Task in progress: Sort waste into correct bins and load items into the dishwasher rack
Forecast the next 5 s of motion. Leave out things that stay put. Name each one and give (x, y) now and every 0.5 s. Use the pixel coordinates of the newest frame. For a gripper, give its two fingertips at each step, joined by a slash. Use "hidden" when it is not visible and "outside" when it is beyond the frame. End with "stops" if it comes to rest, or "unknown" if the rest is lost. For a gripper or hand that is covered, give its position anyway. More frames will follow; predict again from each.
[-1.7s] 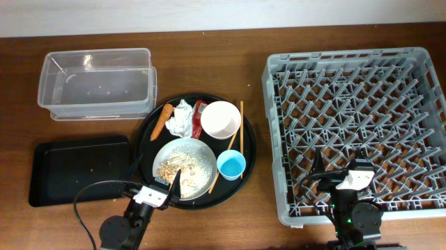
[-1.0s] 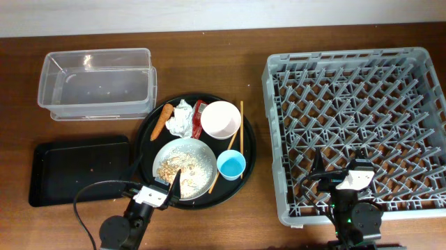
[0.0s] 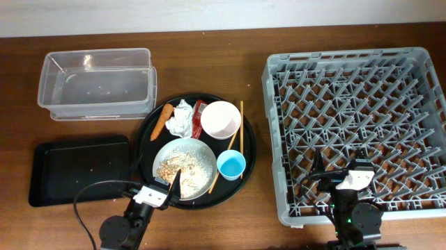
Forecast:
blue cup: (231, 165) (231, 165) (231, 165) (231, 165) (231, 165) (229, 153) (219, 131) (213, 118) (232, 115) (309, 123) (343, 155)
robot's left gripper: (143, 154)/(178, 170) (139, 148)/(179, 165) (151, 110)/(188, 141) (196, 123)/(220, 147) (208, 147)/(227, 156) (219, 157)/(219, 157) (193, 113)/(193, 113) (207, 115)/(207, 115) (212, 115)/(209, 117) (201, 115)/(213, 118) (200, 115)/(213, 118)
robot's right gripper: (314, 151)/(350, 153) (299, 155)/(334, 147) (306, 129)/(344, 123) (284, 135)/(314, 131) (280, 135)/(309, 135) (280, 135)/(309, 135) (265, 128)/(283, 121) (230, 136)/(239, 113) (218, 136)/(223, 120) (319, 135)/(336, 139) (334, 150)/(355, 163)

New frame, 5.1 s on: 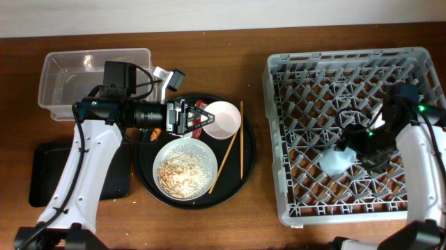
pink bowl: (221, 119) (221, 119) (221, 119) (229, 113) hidden (391, 90) (384, 94) (370, 94) (359, 94) stops
robot's left gripper: (200, 115)/(213, 118) (183, 114)/(206, 116) (84, 115)/(133, 112) (78, 121)/(128, 116) stops
robot's right gripper: (330, 149)/(353, 165) (265, 125)/(283, 122) (234, 116)/(246, 116) (239, 125)/(240, 125) (326, 88)/(326, 88) (392, 99)/(392, 100) (382, 103)/(382, 103) (333, 105)/(355, 102) (248, 122)/(265, 119) (233, 143)/(240, 144) (239, 147)/(239, 147)

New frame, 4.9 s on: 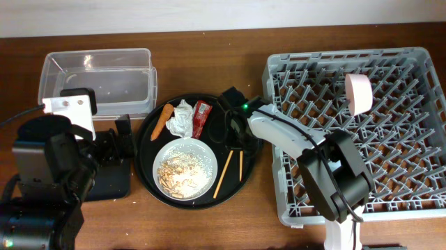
wooden chopstick: (241, 142) (282, 107) (286, 124) stops
wooden chopstick: (228, 162) (228, 162) (228, 162) (229, 160) (230, 158) (270, 135) (287, 127) stops
robot's right gripper: (238, 147)/(238, 147) (280, 105)/(281, 105) (270, 123)/(284, 123) (219, 138)/(232, 140) (228, 148)/(228, 148) (257, 99)/(257, 99) (274, 114)/(295, 112) (262, 124)/(299, 113) (334, 121)/(384, 118) (324, 150)/(364, 150) (307, 152)/(342, 151)

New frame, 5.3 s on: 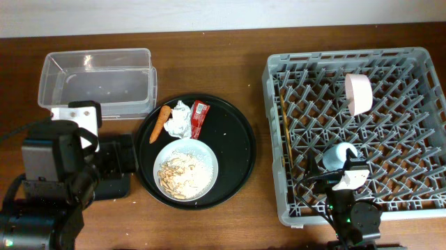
crumpled white napkin: (178, 121) (178, 121) (178, 121) (178, 121) hidden hidden hidden (128, 87) stops
red wrapper: (199, 119) (199, 119) (199, 119) (190, 109) (168, 86) (146, 63) (135, 63) (140, 92) hidden (140, 92) (140, 92)
robot's left gripper: (82, 141)/(130, 136) (95, 132)/(142, 129) (173, 121)/(194, 120) (187, 135)/(187, 135) (176, 101)/(176, 101) (167, 97)/(167, 97) (127, 76)/(141, 73) (126, 98)/(142, 94) (149, 129)/(164, 128) (153, 122)/(168, 123) (163, 128)/(166, 128)

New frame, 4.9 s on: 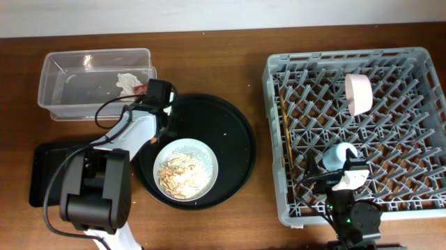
orange carrot: (160, 124) (161, 122) (139, 146) (128, 155) (117, 165) stops
grey plate: (185, 169) (187, 169) (187, 169) (187, 169) (187, 169) (187, 169) (186, 163) (167, 152) (120, 148) (94, 142) (86, 142)
rice and food scraps: (183, 174) (184, 174) (184, 174) (184, 174) (184, 174) (184, 174) (183, 168) (164, 158) (120, 159) (97, 165) (89, 170)
robot's left gripper: (159, 126)/(169, 127) (159, 121)/(162, 121) (104, 166)/(108, 164) (105, 167)/(109, 159) (182, 148)/(195, 149) (215, 178)/(223, 183) (216, 180)/(216, 180) (202, 153)/(202, 153) (133, 141)/(133, 141) (116, 129)/(116, 129) (92, 131)/(92, 131)

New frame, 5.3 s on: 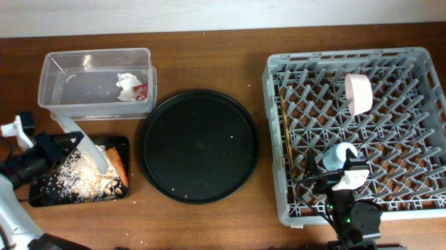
grey plate: (81, 142) (74, 142) (106, 131) (146, 120) (208, 106) (270, 93) (288, 92) (292, 117) (297, 131) stops
robot's left gripper: (83, 134)/(83, 134) (74, 138)/(74, 138) (101, 127)/(101, 127) (132, 129)/(132, 129) (132, 112)/(132, 112) (288, 99)/(288, 99) (295, 102)/(295, 102) (277, 105)/(298, 110) (211, 94)/(242, 105) (133, 103)/(177, 120) (128, 139)/(169, 152)

